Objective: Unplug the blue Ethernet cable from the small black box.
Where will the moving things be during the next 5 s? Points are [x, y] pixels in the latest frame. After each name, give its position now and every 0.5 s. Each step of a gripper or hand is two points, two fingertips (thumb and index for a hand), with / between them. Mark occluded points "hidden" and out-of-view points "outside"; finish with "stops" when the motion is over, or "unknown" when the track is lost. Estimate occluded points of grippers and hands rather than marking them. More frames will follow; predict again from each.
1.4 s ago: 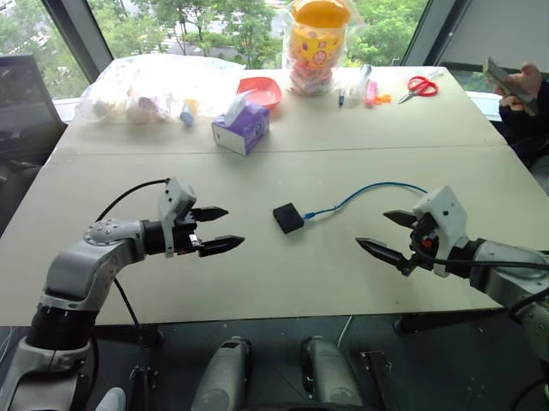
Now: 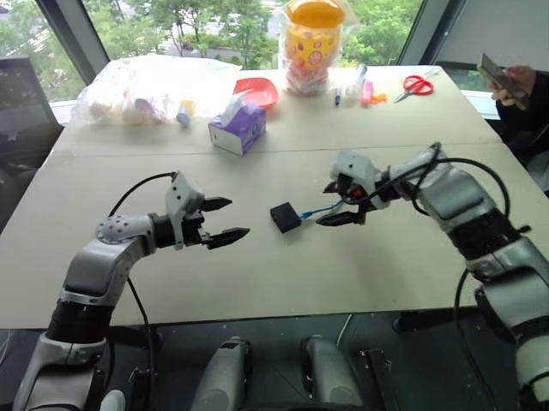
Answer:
small black box: [287, 218] [281, 202] [274, 183] [266, 164] [257, 171] [247, 176] [252, 180] [257, 188] [257, 197] [249, 199] [262, 206]
blue Ethernet cable: [388, 184] [385, 187] [381, 191] [377, 195] [372, 196] [367, 195] [373, 202] [373, 204] [372, 210] [386, 203] [405, 188]
smartphone: [504, 81] [503, 82] [501, 82] [499, 83] [500, 83] [502, 84] [504, 84] [521, 81] [520, 81] [515, 84] [520, 85]
left gripper: [232, 201]/[250, 229] [238, 193]/[255, 218] [247, 181]/[264, 203] [256, 169]/[272, 187] [256, 172]/[268, 185] [256, 173]/[261, 182] [261, 179]/[266, 187] [266, 188]/[270, 197] [267, 197]/[270, 206] [258, 199]/[262, 208] [269, 203]/[275, 212]
right gripper: [323, 192]/[316, 222] [309, 186]/[305, 209] [299, 177]/[296, 192] [288, 168]/[287, 176] [291, 171]/[287, 191] [297, 175]/[289, 209] [280, 184]/[271, 211] [275, 192]/[267, 211] [274, 204]/[270, 213] [294, 212]/[292, 219] [323, 182]/[321, 186]
person's hand: [504, 70]/[490, 85] [507, 64]/[490, 85] [504, 63]/[488, 86] [502, 63]/[486, 86] [501, 67]/[488, 88] [501, 74]/[489, 88] [509, 71]/[491, 88] [522, 72]/[503, 78] [522, 72]/[501, 77] [515, 74]/[502, 88] [519, 74]/[505, 90]

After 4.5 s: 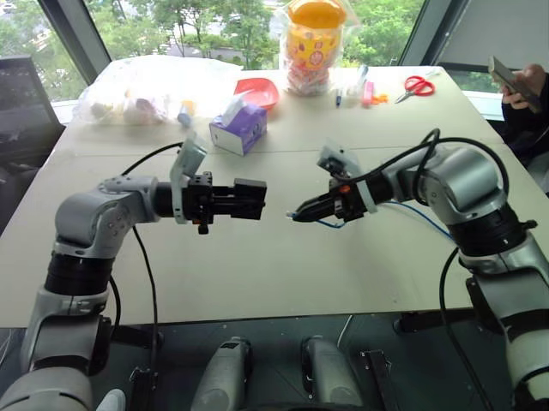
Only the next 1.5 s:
small black box: [249, 199] [262, 206] [271, 195] [261, 203]
blue Ethernet cable: [386, 203] [405, 188] stops
smartphone: [515, 84] [520, 85] [520, 88] [504, 90]
left gripper: [258, 199]/[262, 208] [269, 203]/[275, 212] [274, 188]/[285, 199] [256, 190]/[277, 212]
right gripper: [294, 212]/[292, 219] [323, 182]/[321, 186] [363, 167]/[341, 191] [376, 187]/[348, 212]
person's hand: [515, 74]/[502, 88] [519, 74]/[505, 90] [519, 77]/[506, 94] [503, 78]/[491, 98]

